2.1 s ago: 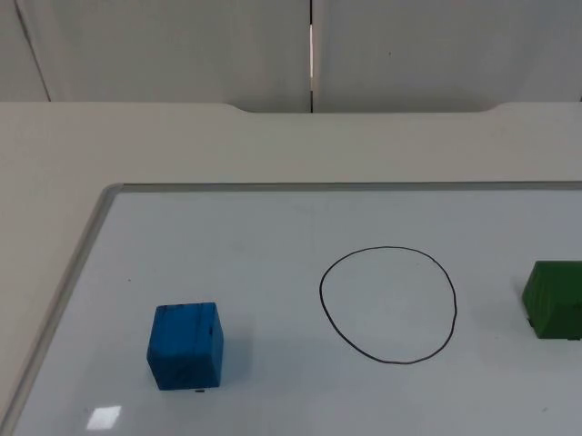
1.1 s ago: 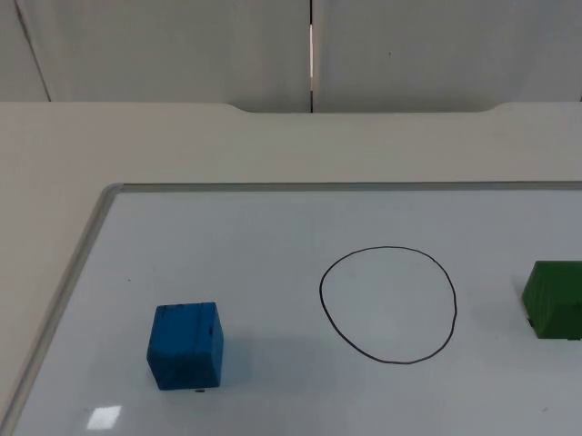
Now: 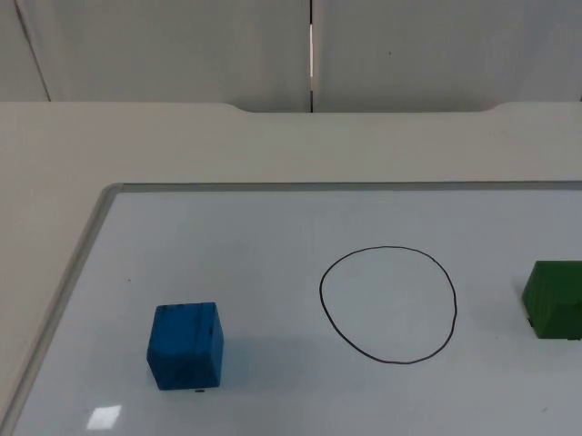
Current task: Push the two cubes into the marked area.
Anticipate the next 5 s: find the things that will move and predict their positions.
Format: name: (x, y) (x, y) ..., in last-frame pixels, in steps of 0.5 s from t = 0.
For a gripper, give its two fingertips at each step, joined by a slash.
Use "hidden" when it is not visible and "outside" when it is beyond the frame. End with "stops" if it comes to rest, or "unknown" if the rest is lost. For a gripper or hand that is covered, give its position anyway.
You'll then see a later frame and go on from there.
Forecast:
blue cube: (185, 346) (185, 346) (185, 346) (185, 346) (185, 346) (185, 346) (196, 347) (200, 346) (218, 348) (227, 350) (238, 349)
robot's left gripper: outside outside (57, 271)/(57, 271) (91, 322)/(91, 322) (122, 346)/(122, 346) (127, 349)/(128, 349) (159, 363)/(159, 363) (162, 356)/(162, 356) (183, 358)/(183, 358) (188, 359)/(188, 359) (195, 367)/(195, 367)

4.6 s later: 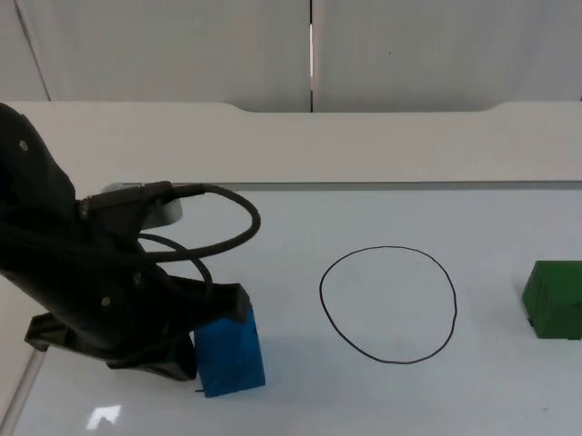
blue cube: (228, 351) (240, 348) (252, 346) (262, 344) (270, 343) (273, 342) (275, 342) (287, 338) (297, 334) (302, 332) (306, 330)
robot's left gripper: (189, 366)/(189, 366) (197, 364)/(197, 364) (213, 362)/(213, 362) (217, 357)/(217, 357) (232, 358)/(233, 358) (231, 350)/(231, 350) (227, 377)/(227, 377) (236, 379)/(236, 379) (264, 365)/(264, 365) (284, 372)/(284, 372) (273, 354)/(274, 354)

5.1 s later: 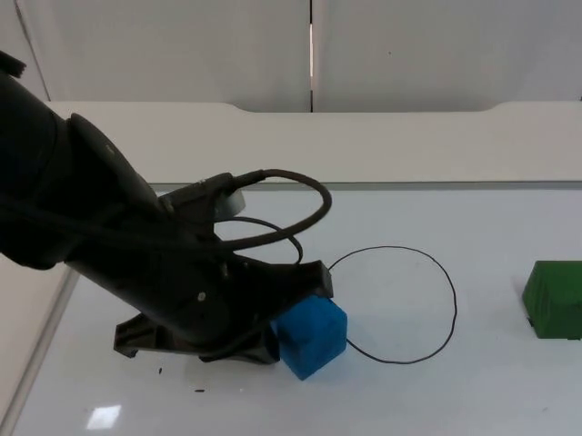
blue cube: (307, 330) (326, 318) (336, 317) (350, 314) (366, 308) (367, 308) (372, 308) (378, 306) (382, 302) stops
robot's left gripper: (274, 353)/(274, 353) (292, 317)/(292, 317) (309, 329)/(309, 329) (312, 335)/(312, 335) (337, 323)/(337, 323) (335, 319)/(335, 319) (344, 324)/(344, 324) (350, 312)/(350, 312) (350, 282)/(350, 282) (262, 146)/(262, 146) (83, 48)/(83, 48)

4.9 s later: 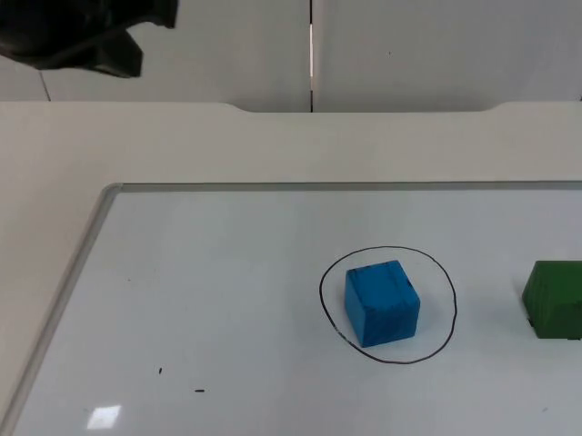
robot's left gripper: (127, 57)/(127, 57) outside outside outside outside outside outside outside stops

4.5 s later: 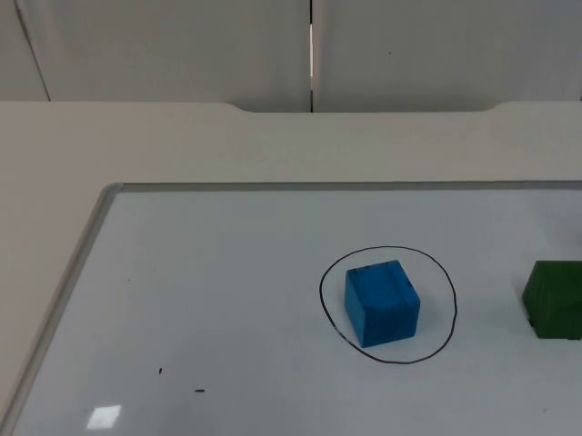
green cube: (561, 300) (560, 300) (559, 300) (554, 300) (545, 299) (538, 297) (508, 294) (494, 292) (484, 290) (477, 289) (469, 287)
robot's right gripper: outside outside outside outside outside outside (568, 280)/(573, 282) (563, 277)/(568, 279) (544, 268)/(548, 270) (541, 266)/(545, 268) (538, 257)/(542, 259)

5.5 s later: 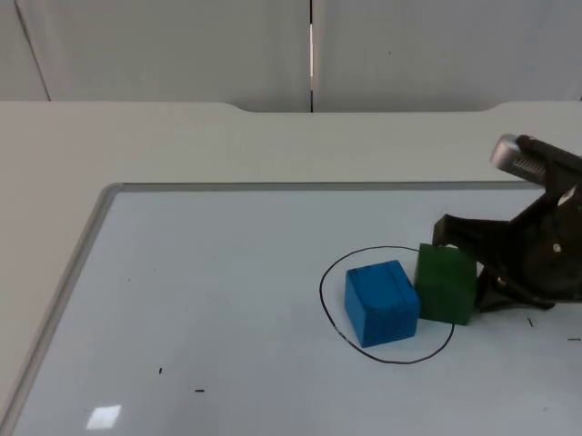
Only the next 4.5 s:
green cube: (446, 283) (443, 282) (433, 278) (430, 279) (424, 282) stops
robot's right gripper: (503, 282)/(507, 283) (501, 272)/(505, 274) (489, 249)/(493, 250) (483, 260)/(487, 261) (481, 262)/(486, 263) (578, 228)/outside outside outside outside outside

